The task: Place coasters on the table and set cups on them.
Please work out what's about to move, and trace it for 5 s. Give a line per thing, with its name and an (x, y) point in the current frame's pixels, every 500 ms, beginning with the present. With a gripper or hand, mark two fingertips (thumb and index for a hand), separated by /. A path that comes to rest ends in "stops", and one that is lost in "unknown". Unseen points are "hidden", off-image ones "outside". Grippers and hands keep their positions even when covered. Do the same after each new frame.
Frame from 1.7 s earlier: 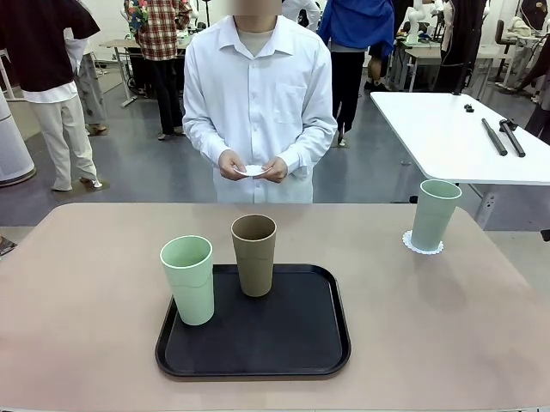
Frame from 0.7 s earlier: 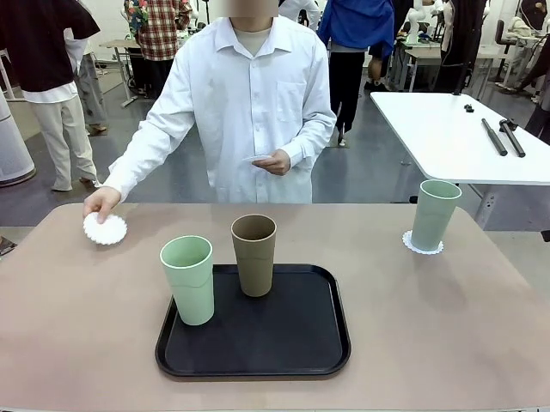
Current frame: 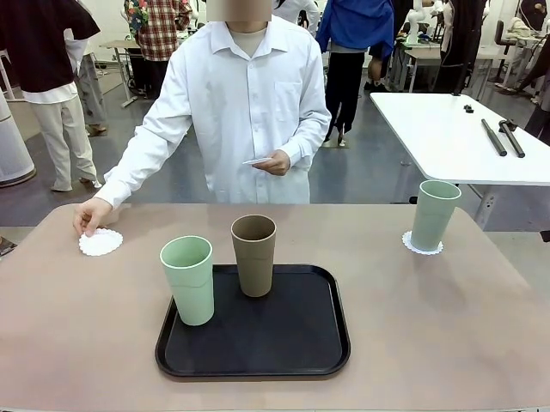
white scalloped coaster: (257, 161) (251, 165) (244, 169) (243, 170) (251, 168) (255, 166) (258, 164) stops
hand on the left: (88, 234)/(80, 234) (156, 207)/(150, 209) (224, 179)/(221, 183) (239, 173)/(235, 178) (246, 168)/(244, 174) (250, 166)/(248, 172) stops
hand on the right: (266, 156)/(253, 166) (259, 161)/(248, 170) (251, 166)/(243, 173) (249, 167)/(242, 174) (257, 166)/(250, 172) (260, 165)/(256, 170) (261, 163)/(261, 169) (262, 162)/(266, 167) (263, 162)/(266, 167) stops
robot's left gripper: outside outside outside (37, 192)/(19, 208) (58, 201)/(33, 185) (60, 214)/(39, 194) (59, 210)/(37, 190) (79, 221)/(66, 207) (76, 202)/(79, 195) (99, 227)/(106, 221) (114, 250)/(122, 242)

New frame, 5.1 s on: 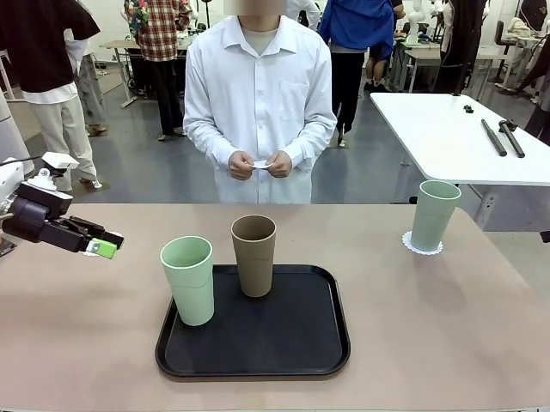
robot's left gripper: (115, 254)/(123, 244) (112, 252)/(120, 243) (114, 258)/(126, 245) (120, 282)/(144, 256) (129, 296)/(154, 270) (131, 299)/(156, 272) (142, 294)/(166, 268) (159, 287)/(179, 263) (165, 291)/(186, 267) (172, 295)/(194, 270) (176, 299)/(198, 275)

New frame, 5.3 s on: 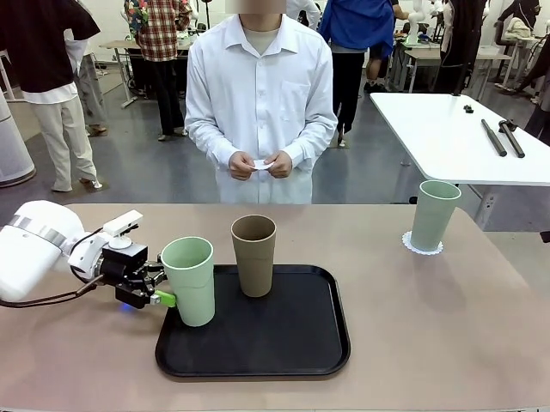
light green cup: (191, 281) (192, 285) (192, 287) (193, 286) (188, 266) (167, 216) (140, 162) (131, 158) (89, 137) (63, 127) (66, 134)
robot's left gripper: (176, 303)/(199, 279) (177, 313)/(203, 289) (187, 318)/(213, 294) (202, 319)/(218, 304) (198, 316)/(218, 296) (176, 255)/(196, 235) (148, 200)/(170, 181) (147, 202)/(167, 184) (100, 166)/(106, 154) (86, 152)/(86, 141) (89, 159)/(90, 148)

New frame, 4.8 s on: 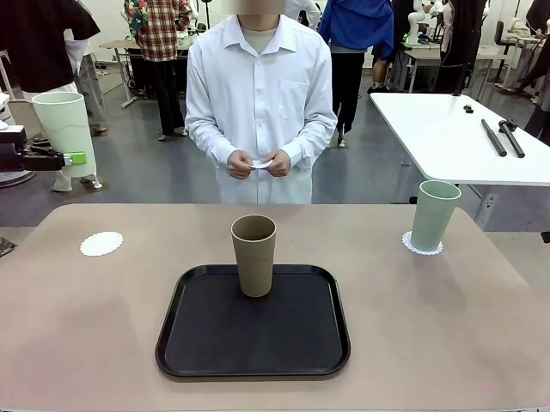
light green cup: (66, 134) (66, 134) (68, 151) (73, 183) (81, 199) (87, 211) (89, 214) stops
robot's left gripper: (89, 158)/(90, 148) (89, 158)/(90, 148) (89, 171)/(92, 160) (89, 210)/(99, 197) (97, 224)/(107, 210) (101, 234)/(111, 220) (103, 237)/(113, 223) (100, 241)/(112, 224) (98, 241)/(111, 222) (93, 242)/(107, 223) (87, 246)/(101, 226)

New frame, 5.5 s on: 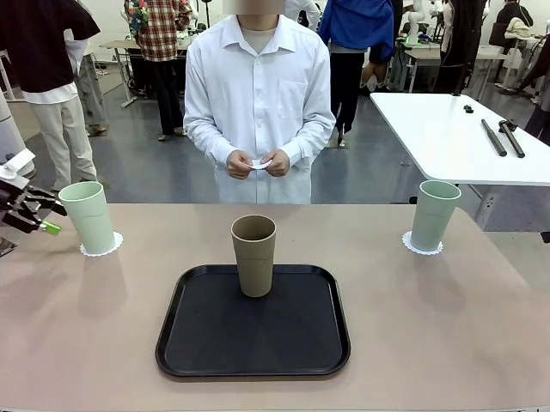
robot's left gripper: (60, 231)/(69, 213) (53, 213)/(52, 197) (17, 206)/(8, 183) (14, 212)/(8, 187) (15, 213)/(9, 188) (15, 213)/(9, 188) (13, 215)/(7, 190) (13, 249)/outside (9, 218)/(9, 228) outside outside

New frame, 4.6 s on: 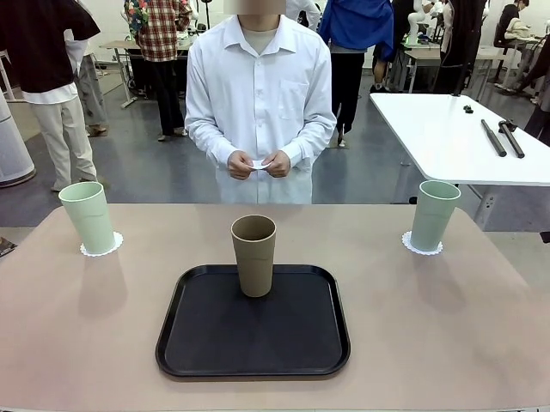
white scalloped coaster: (260, 165) (259, 165) (259, 164) (259, 164) (259, 165) (259, 166) (258, 173) (253, 216) (255, 229) (257, 236) (257, 236)
hand on the left: (253, 164)/(252, 170) (253, 164)/(252, 170) (252, 164)/(251, 170) (252, 164)/(251, 170) (253, 164)/(251, 170) (253, 165)/(251, 171) (250, 171)/(251, 177) (246, 214)/(237, 217) (251, 199)/(243, 202) (252, 186)/(247, 191) (248, 182)/(245, 189)
hand on the right: (262, 163)/(266, 169) (262, 163)/(266, 169) (261, 163)/(265, 169) (261, 162)/(265, 169) (261, 163)/(266, 169) (261, 163)/(266, 170) (263, 160)/(264, 169) (261, 154)/(259, 166) (260, 155)/(257, 167) (255, 163)/(254, 175) (247, 173)/(248, 186)

